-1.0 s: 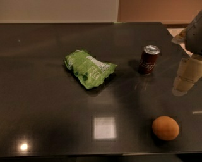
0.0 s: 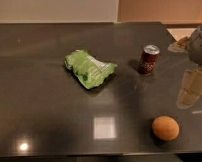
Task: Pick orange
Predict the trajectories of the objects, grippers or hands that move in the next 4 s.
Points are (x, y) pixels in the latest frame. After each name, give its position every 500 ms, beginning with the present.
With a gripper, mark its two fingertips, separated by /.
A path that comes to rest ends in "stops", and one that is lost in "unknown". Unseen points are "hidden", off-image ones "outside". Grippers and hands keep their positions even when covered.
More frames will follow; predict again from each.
orange: (166, 128) (166, 128) (166, 128) (166, 128) (166, 128) (166, 130) (167, 131) (162, 121) (157, 104)
robot gripper: (169, 49)/(181, 108) (164, 64)/(185, 128) (159, 79)/(187, 147) (156, 90)/(187, 157) (154, 98)/(187, 161) (156, 113)/(173, 151) (156, 119)/(167, 146) (153, 109)/(162, 135) (147, 92)/(155, 116)

